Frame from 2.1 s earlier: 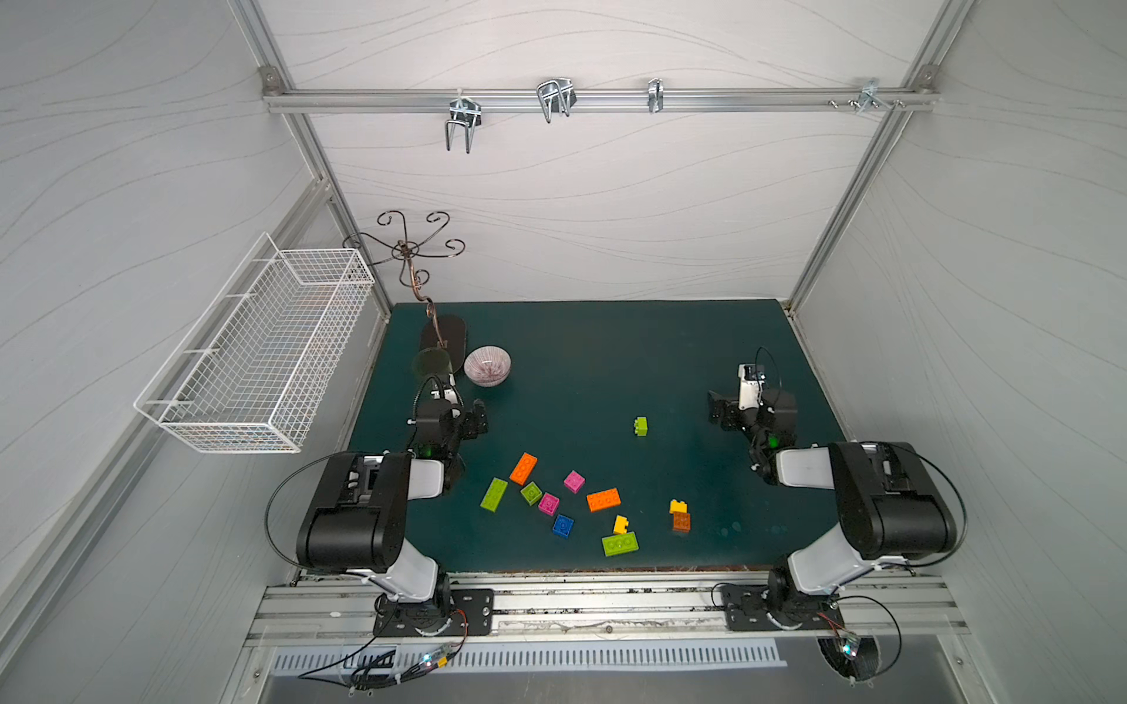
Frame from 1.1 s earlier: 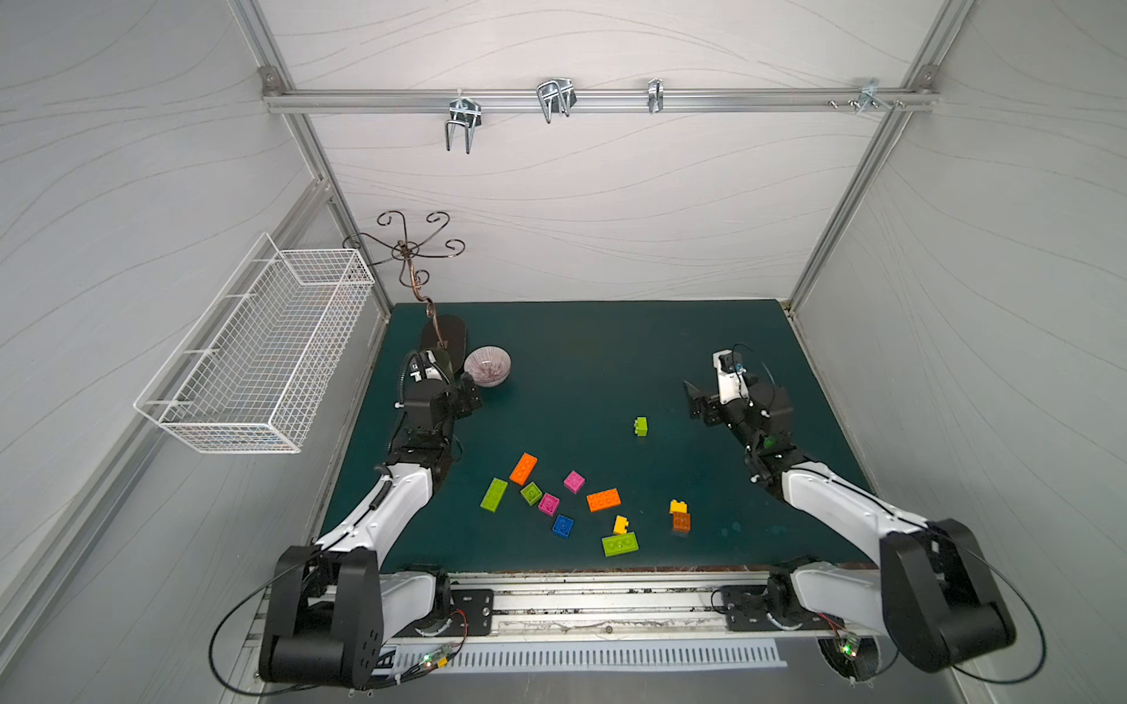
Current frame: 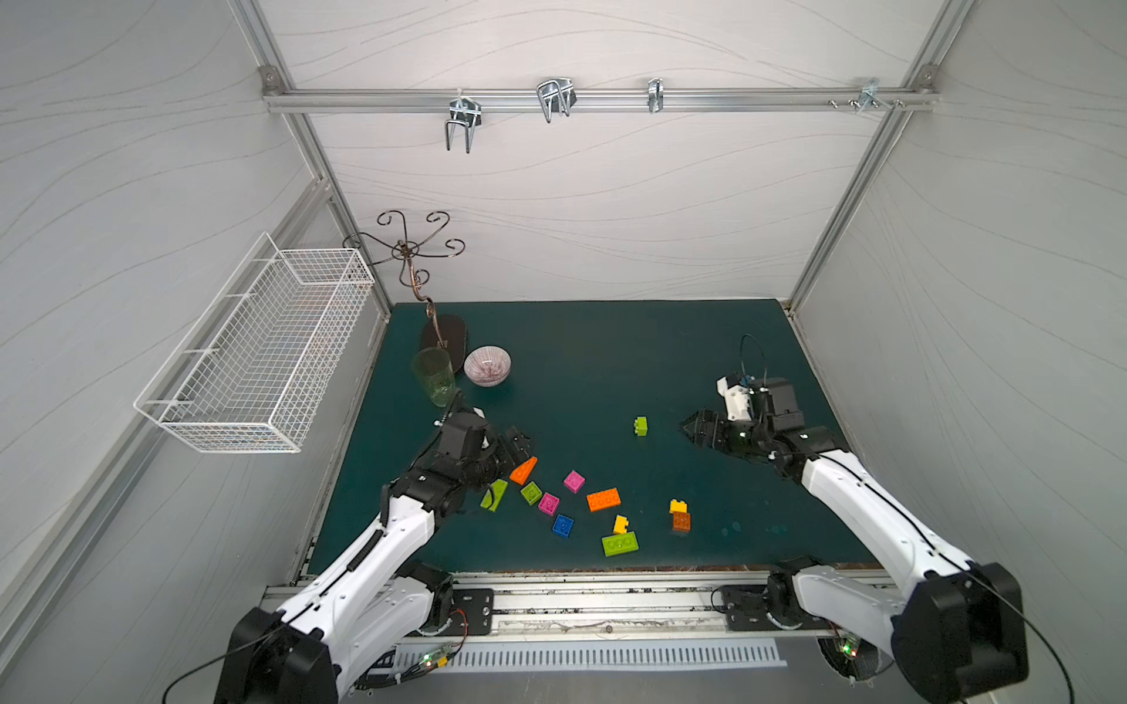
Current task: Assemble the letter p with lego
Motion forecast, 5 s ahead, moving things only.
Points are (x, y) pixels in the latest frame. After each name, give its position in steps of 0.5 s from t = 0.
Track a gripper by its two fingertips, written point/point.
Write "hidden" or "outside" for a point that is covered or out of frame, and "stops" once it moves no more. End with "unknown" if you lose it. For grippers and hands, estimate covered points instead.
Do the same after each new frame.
long orange lego brick: (523, 468) hidden (525, 470) (530, 470) (532, 469) (534, 468) (534, 470) (534, 471) (562, 444) hidden hidden
left gripper: (530, 451)/(518, 433) (532, 477)/(532, 456) (535, 475)/(516, 470) (539, 471)/(520, 469) (556, 458)/(532, 454) (581, 438)/(549, 431) (558, 471)/(524, 463) (546, 477)/(524, 473) (572, 452)/(554, 445) (589, 452)/(573, 442) (602, 461)/(587, 448)
right gripper: (690, 442)/(681, 422) (648, 473)/(643, 458) (652, 489)/(645, 473) (654, 488)/(647, 471) (663, 481)/(655, 465) (676, 470)/(667, 456) (675, 473)/(666, 457) (673, 475)/(664, 460) (676, 474)/(667, 458) (685, 468)/(671, 449) (695, 461)/(675, 439)

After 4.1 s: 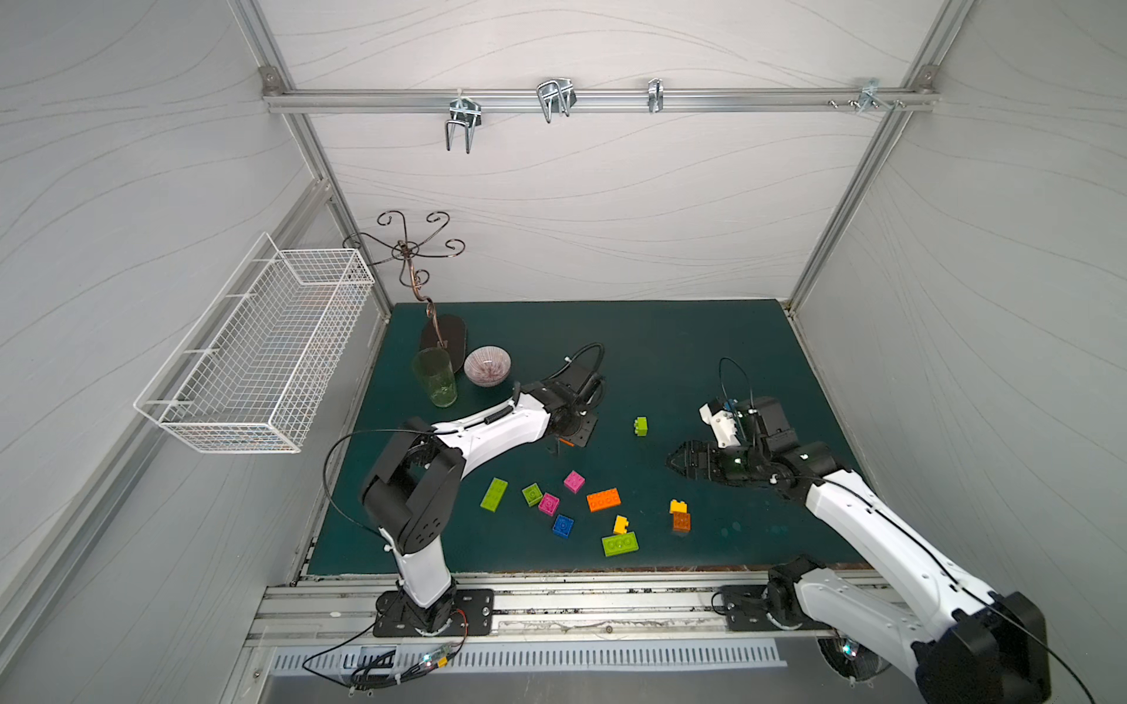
long orange lego brick: (569, 436) hidden hidden hidden hidden (600, 452) stops
left gripper: (579, 445)/(562, 438) (592, 454)/(576, 444) (604, 463)/(590, 449) (619, 453)/(603, 440) (633, 444)/(617, 431) (648, 435)/(630, 422) (647, 435)/(631, 423) (645, 435)/(632, 424) (642, 437)/(630, 427) stops
right gripper: (676, 473)/(667, 458) (687, 466)/(672, 447) (697, 459)/(676, 436) (701, 455)/(681, 432) (706, 451)/(687, 427) (710, 447)/(692, 422) (708, 447)/(691, 422) (707, 447)/(689, 422) (704, 447)/(687, 422) (701, 447)/(685, 422) (685, 450)/(674, 424)

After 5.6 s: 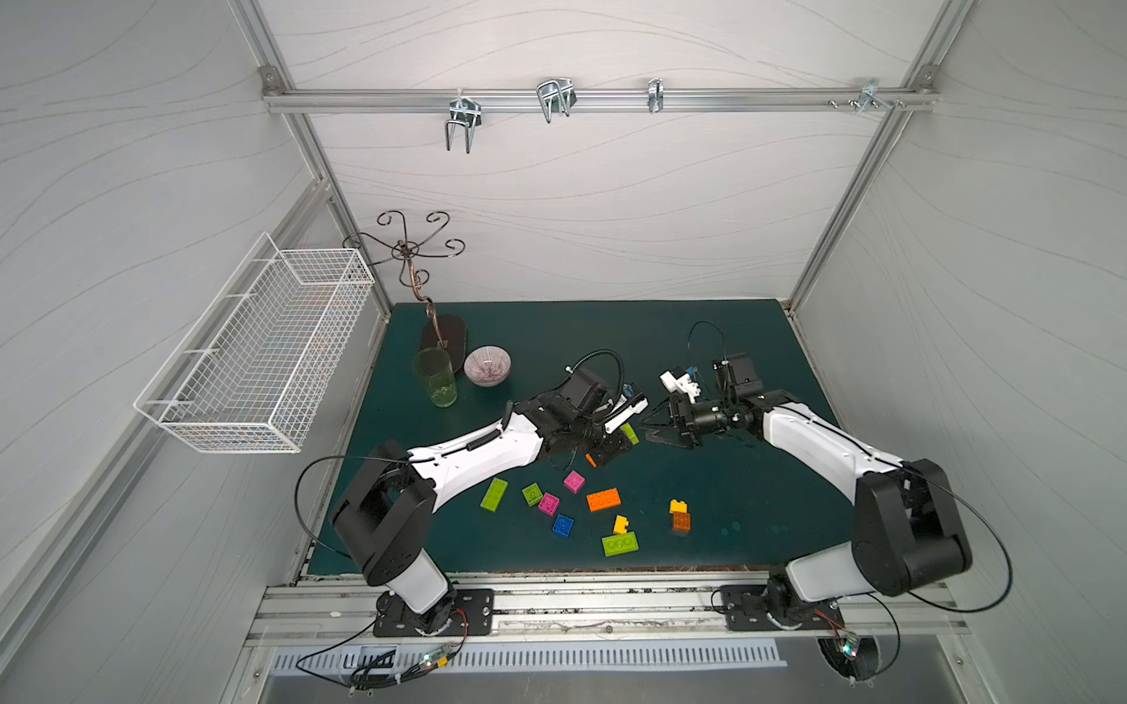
left gripper: (630, 444)/(623, 428) (630, 445)/(623, 431) (629, 447)/(622, 429) (592, 453)/(587, 431) (552, 459)/(549, 433) (529, 463)/(527, 435) stops
right gripper: (648, 442)/(643, 422) (632, 445)/(627, 429) (630, 442)/(627, 433) (625, 446)/(618, 436) (618, 451)/(609, 440) stops

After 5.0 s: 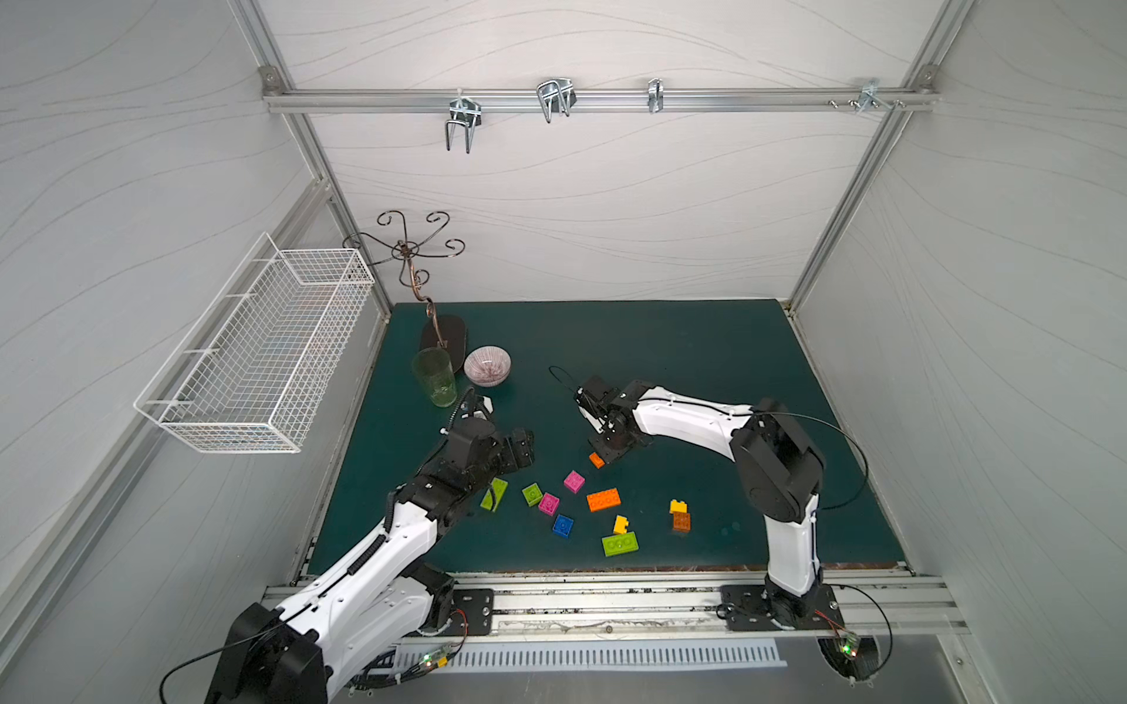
long orange lego brick: (604, 454) (604, 454) (606, 453) (612, 450) (648, 440) (652, 444) (652, 444) (652, 444) (652, 444) (652, 444) hidden
left gripper: (532, 461)/(530, 433) (532, 461)/(530, 433) (532, 461)/(530, 433) (532, 461)/(530, 433) (531, 463)/(529, 434) (528, 486)/(523, 458) (569, 526)/(570, 497) (614, 536)/(621, 510) (611, 523)/(620, 498) (627, 534)/(630, 512) (629, 529)/(626, 514)
right gripper: (615, 458)/(604, 444) (615, 458)/(604, 444) (616, 457)/(605, 443) (621, 455)/(610, 441) (659, 443)/(648, 429) (665, 437)/(652, 420) (670, 449)/(661, 434) (686, 461)/(677, 447) (688, 459)/(680, 445) (690, 459)/(681, 445) (700, 456)/(691, 441)

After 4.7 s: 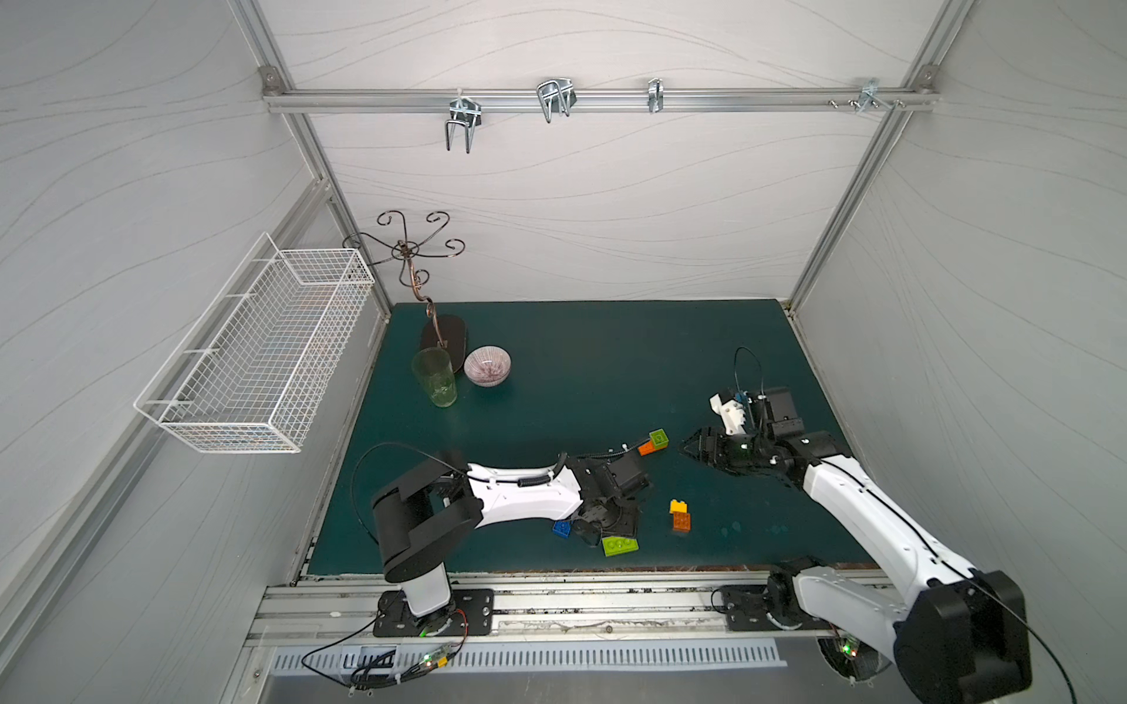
small yellow lego brick: hidden hidden (627, 524) (627, 524) (627, 524) (628, 524) hidden hidden hidden (646, 482) (646, 482)
left gripper: (627, 533)/(630, 514) (631, 526)/(622, 514) (632, 518)/(603, 511) (635, 514)/(604, 514) (638, 517)/(610, 523) (638, 519)/(617, 527) (639, 516)/(623, 525) (643, 491)/(628, 492) (639, 494)/(632, 484) (647, 490)/(642, 477) (648, 489)/(643, 477)
right gripper: (692, 459)/(683, 444) (707, 453)/(697, 438) (720, 447)/(709, 433) (719, 448)/(708, 434) (717, 449)/(707, 435) (717, 449)/(706, 435) (717, 449)/(706, 435) (697, 460)/(681, 440) (671, 473)/(665, 448) (659, 480)/(652, 460) (652, 487)/(645, 471)

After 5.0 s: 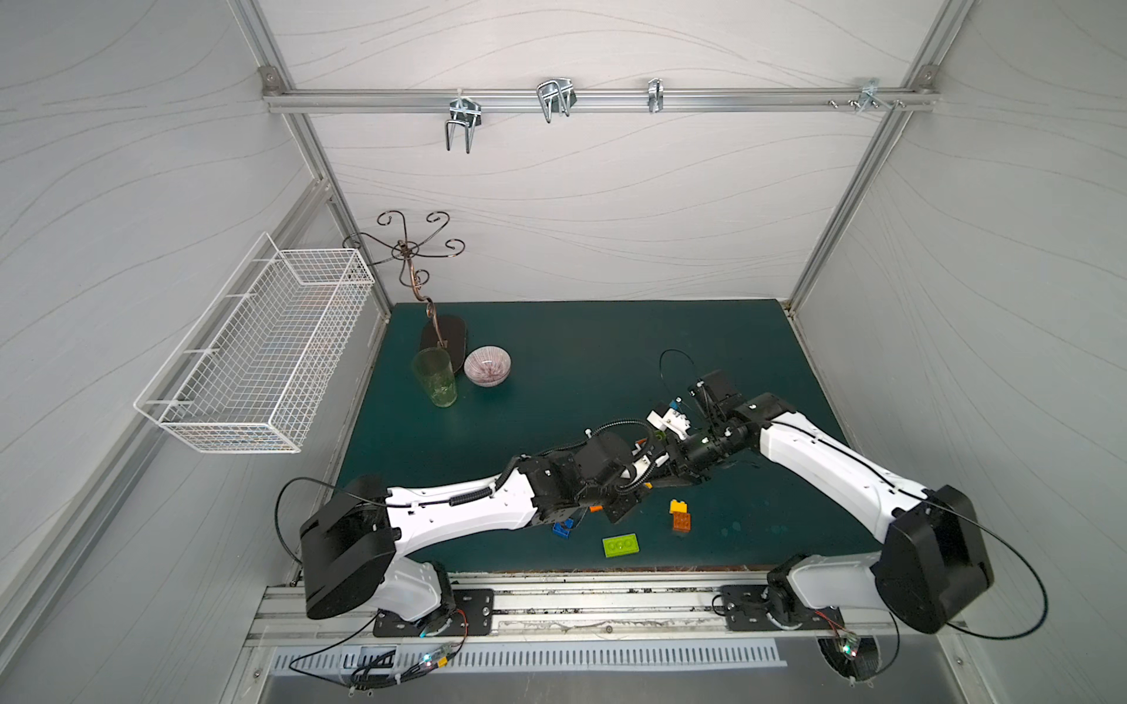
left gripper: (648, 489)/(643, 477) (648, 489)/(643, 477) (646, 492)/(640, 474) (611, 477)/(616, 450) (582, 462)/(593, 433) (572, 458)/(579, 429) (562, 454)/(564, 426) (557, 452)/(557, 424) stops
right gripper: (652, 488)/(645, 472) (650, 488)/(643, 474) (649, 488)/(642, 475) (651, 476)/(643, 464) (653, 465)/(643, 453) (651, 460)/(640, 447) (650, 454)/(637, 442) stops

